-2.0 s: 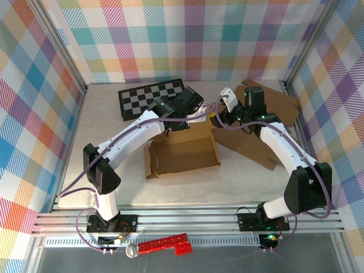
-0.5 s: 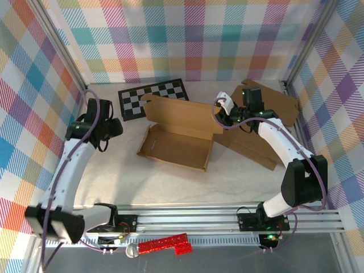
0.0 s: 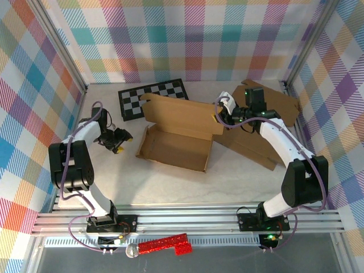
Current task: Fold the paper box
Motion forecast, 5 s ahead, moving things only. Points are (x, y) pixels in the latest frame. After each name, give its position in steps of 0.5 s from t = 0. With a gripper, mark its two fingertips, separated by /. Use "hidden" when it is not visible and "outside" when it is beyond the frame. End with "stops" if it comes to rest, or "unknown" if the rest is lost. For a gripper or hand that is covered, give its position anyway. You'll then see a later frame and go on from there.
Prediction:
robot's left gripper: (123, 149)/(130, 141) (132, 141)/(137, 135) (139, 139)/(142, 133) (143, 138)/(145, 131) (150, 143)/(153, 138) (152, 149)/(154, 146) (154, 150)/(155, 149) (155, 149)/(155, 149) (153, 150)/(155, 150) (153, 150)/(153, 150) (150, 154)/(153, 154)

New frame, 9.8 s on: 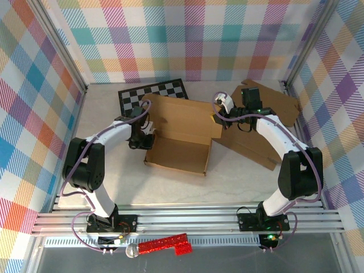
robot's left gripper: (150, 148)/(150, 148) (145, 147)/(147, 148) (146, 149)/(146, 149) (143, 149)/(143, 149) (143, 153)/(153, 154) (135, 137)/(149, 135) (130, 113)/(142, 113) (142, 111)/(148, 112) (147, 113)/(149, 113) (148, 118)/(148, 118) (147, 118)/(147, 118)

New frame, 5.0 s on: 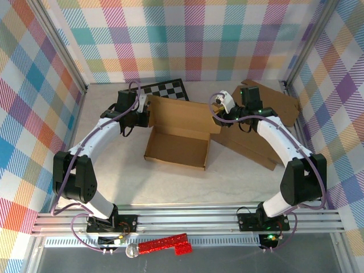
brown cardboard box with lid: (180, 132) (180, 130) (181, 129) (182, 129) (183, 129) (182, 129) (179, 130) (179, 135) (179, 140) (176, 142) (174, 141)
robot's left gripper: (147, 118)/(147, 118) (147, 118)/(147, 118) (147, 118)/(147, 118) (148, 118)/(148, 118) (148, 118)/(148, 118) (148, 118)/(148, 118) (150, 120)/(150, 120) (148, 126)/(148, 126) (150, 132)/(150, 132) (159, 143)/(159, 143) (145, 142)/(155, 142)
robot's right gripper: (212, 117)/(216, 113) (213, 122)/(216, 119) (214, 118)/(214, 118) (215, 118)/(222, 114) (217, 119)/(224, 115) (216, 116)/(217, 115) (211, 116)/(211, 116) (207, 122)/(207, 122) (206, 123)/(207, 123) (208, 132)/(208, 132) (210, 133)/(210, 133)

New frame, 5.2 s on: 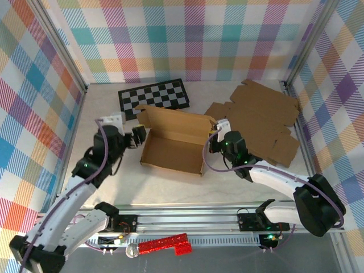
brown cardboard box with lid: (175, 140) (173, 139) (173, 134) (173, 133) (184, 136) (194, 142) (197, 149) (200, 152) stops
robot's left gripper: (124, 128)/(142, 127) (128, 118)/(144, 120) (136, 109)/(144, 111) (143, 114)/(143, 114) (149, 124)/(149, 124) (161, 134)/(161, 134) (164, 141)/(164, 141) (168, 149)/(168, 149) stops
robot's right gripper: (211, 132)/(211, 132) (209, 129)/(209, 129) (208, 126)/(208, 126) (207, 125)/(207, 125) (213, 120)/(213, 120) (222, 128)/(222, 128) (225, 132)/(225, 132) (227, 138)/(227, 138) (225, 144)/(236, 146) (231, 148)/(243, 154) (227, 120)/(240, 128)

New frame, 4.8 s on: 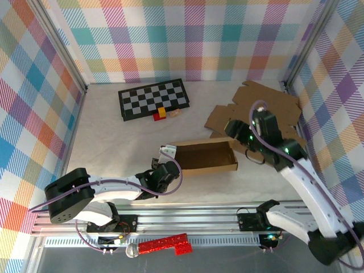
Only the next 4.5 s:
brown cardboard box with lid: (203, 156) (198, 152) (193, 148) (195, 151) (196, 152) (189, 157) (183, 161) stops
stack of flat cardboard blanks: (258, 126) (258, 125) (258, 125) (258, 125) (258, 125) (244, 128) (233, 131) stops
robot's left gripper: (168, 152)/(168, 152) (163, 155)/(168, 157) (147, 163)/(162, 164) (134, 125)/(151, 120) (166, 130)/(176, 129) (158, 155)/(168, 154) (143, 159)/(156, 157) (142, 161)/(155, 159) (148, 164)/(154, 163) (147, 163)/(149, 163)
robot's right gripper: (229, 127)/(243, 135) (221, 134)/(230, 139) (218, 145)/(227, 150) (219, 140)/(232, 145) (228, 132)/(240, 137) (212, 137)/(223, 140) (201, 140)/(213, 143) (208, 150)/(221, 154) (206, 162)/(216, 166) (205, 155)/(216, 162)

